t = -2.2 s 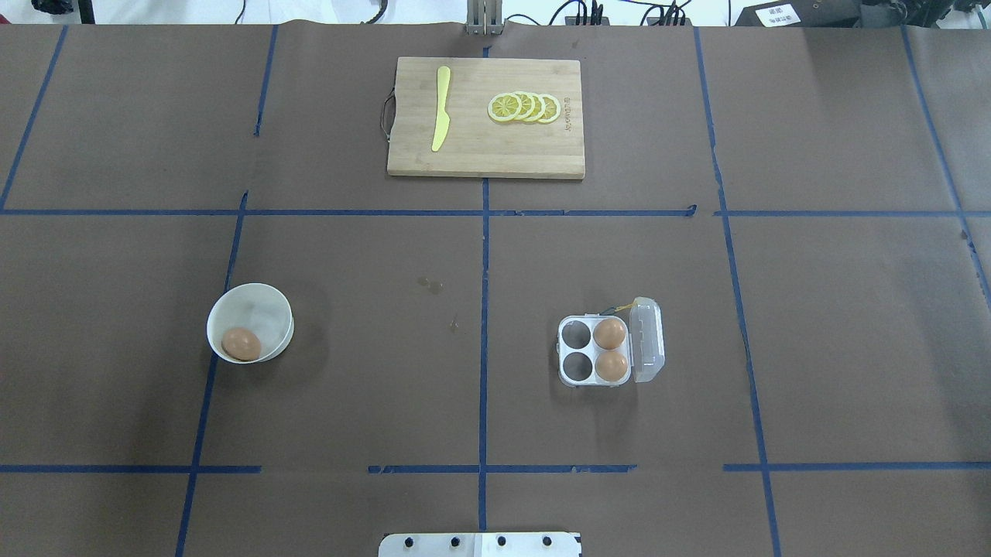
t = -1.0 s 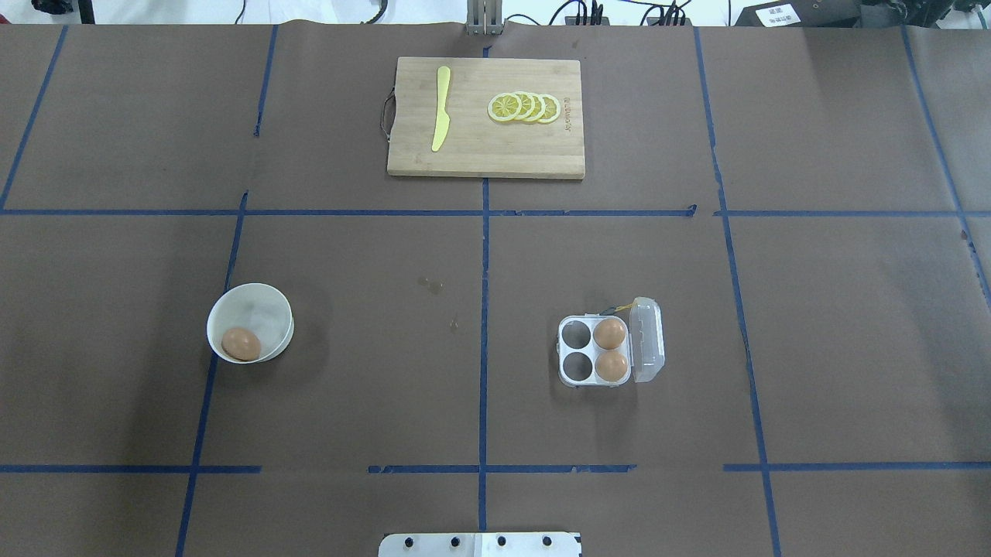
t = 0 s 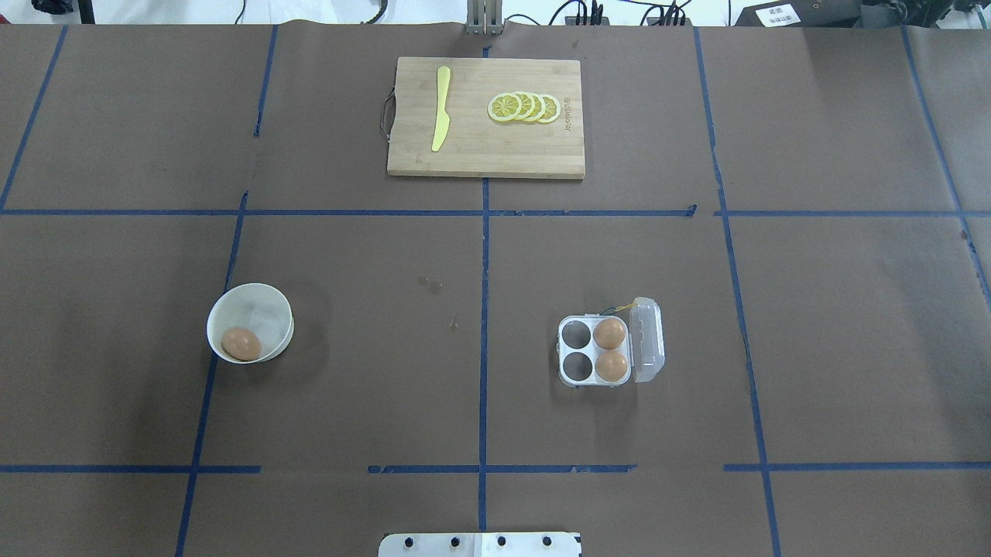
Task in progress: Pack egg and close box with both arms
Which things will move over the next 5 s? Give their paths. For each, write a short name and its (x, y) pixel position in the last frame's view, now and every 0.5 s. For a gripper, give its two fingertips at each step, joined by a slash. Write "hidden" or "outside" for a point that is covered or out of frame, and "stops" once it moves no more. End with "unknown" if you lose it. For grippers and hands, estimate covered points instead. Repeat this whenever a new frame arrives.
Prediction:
robot's left gripper: outside outside outside outside (82, 182)/(132, 197) (173, 249)/(224, 259) (203, 286)/(253, 301) (207, 303)/(253, 327) (211, 292)/(255, 322) stops

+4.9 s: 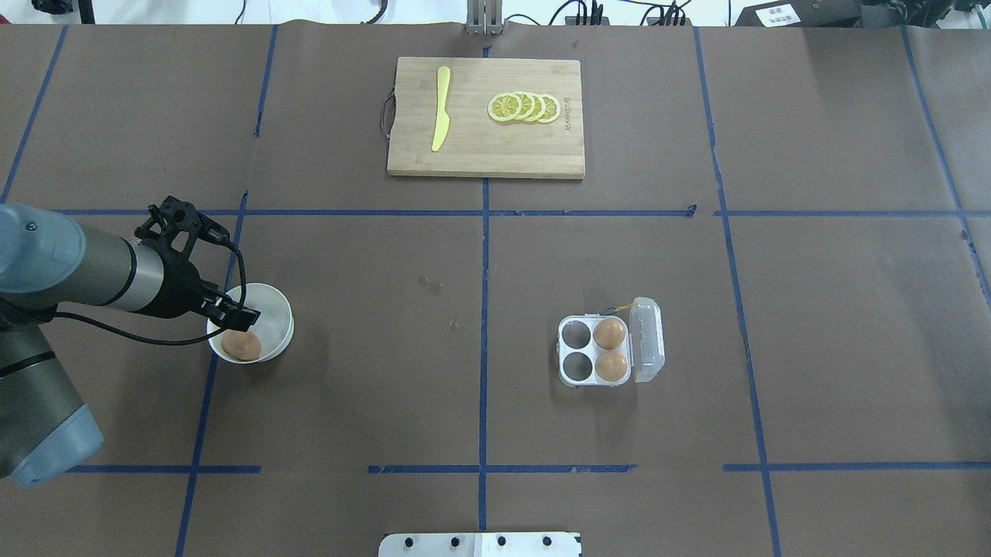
robot's left gripper: (217, 292)/(255, 317) (219, 297)/(257, 322) (221, 300)/(259, 325) (224, 305)/(262, 331) (229, 314)/(266, 341) (226, 320)/(264, 347) (227, 324)/(264, 352) (234, 329)/(263, 351) (237, 326)/(266, 347) (241, 303)/(270, 325) (277, 267)/(310, 281)

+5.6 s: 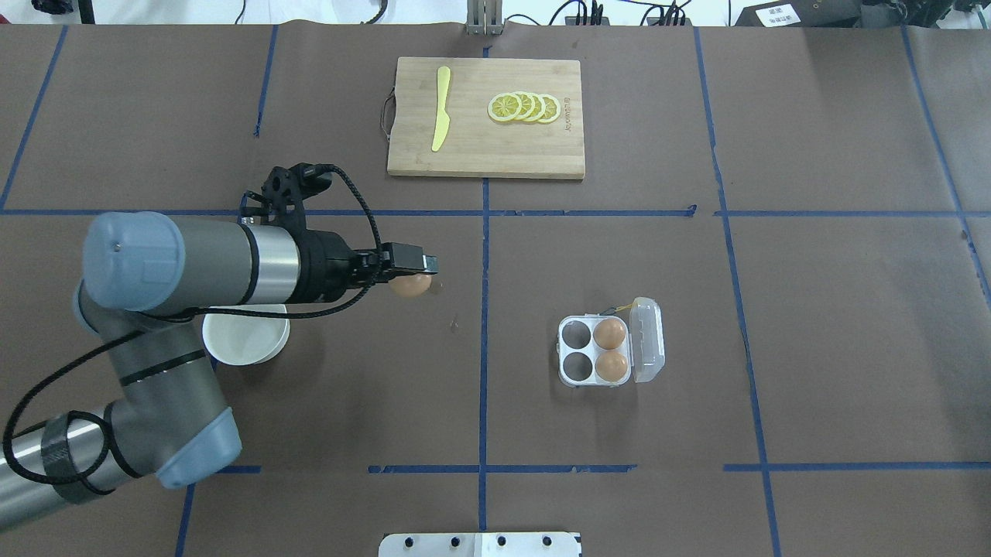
brown egg: (409, 282) (507, 337) (560, 364) (585, 370) (584, 364) (587, 359) (591, 355) (595, 353) (592, 355) (579, 365) (579, 365)
robot's left gripper: (404, 276)/(436, 268) (499, 332)/(530, 319) (547, 355)/(576, 343) (572, 361)/(602, 350) (569, 356)/(599, 344) (574, 351)/(604, 339) (578, 349)/(607, 337) (573, 351)/(608, 337) (571, 352)/(612, 335) (572, 339)/(616, 320) (560, 327)/(605, 309)

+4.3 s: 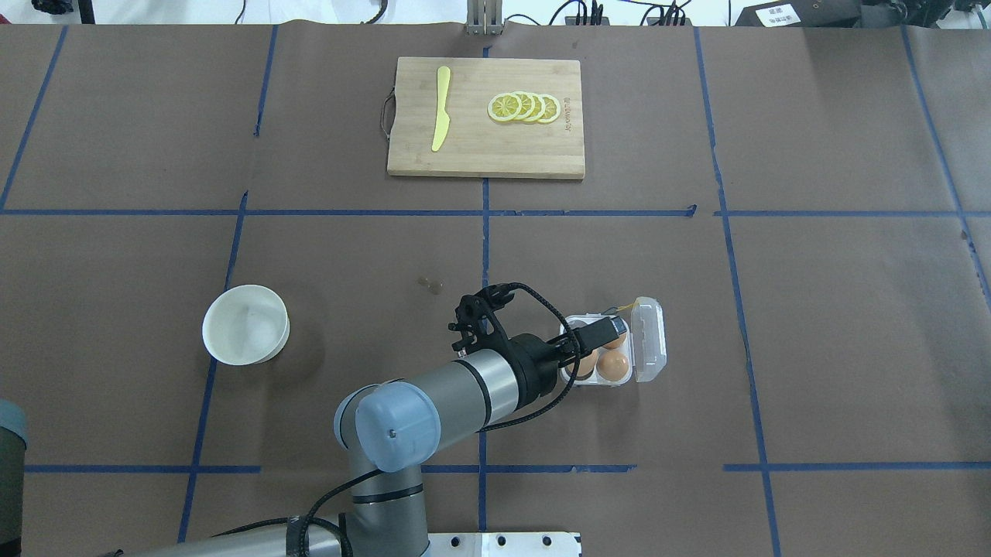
robot's left gripper: (576, 344)/(619, 325) (567, 330)/(611, 310) (509, 319)/(559, 309) (392, 241)/(450, 248) (200, 141)/(258, 172) (15, 108)/(76, 138) outside outside outside outside outside
robot's right gripper: outside outside outside outside outside outside outside (975, 235)/outside (785, 270)/(841, 270) (637, 312)/(694, 314) (575, 307)/(634, 312)

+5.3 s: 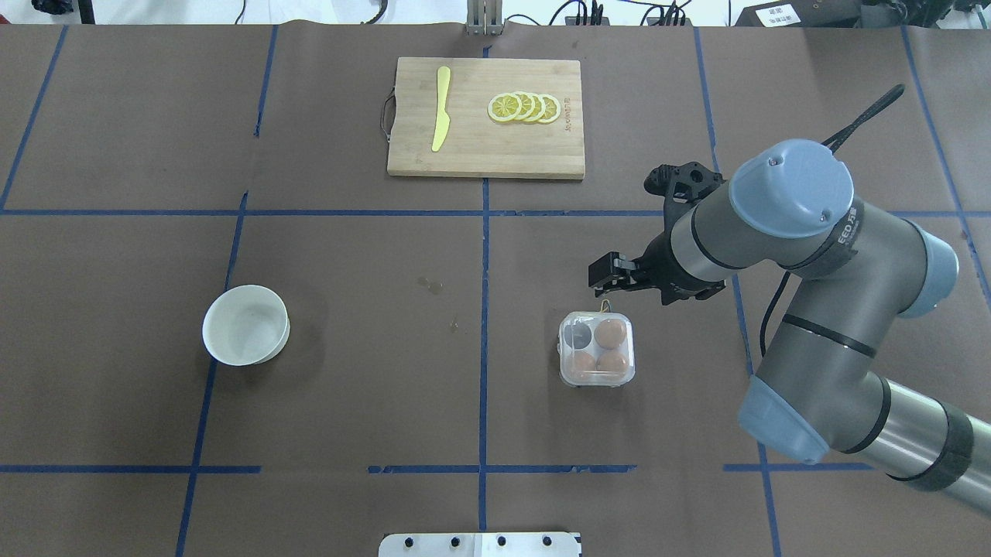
robot's right gripper: (596, 292)/(656, 299) (695, 255)/(755, 251) (914, 219)/(975, 199) outside outside outside outside outside outside stops

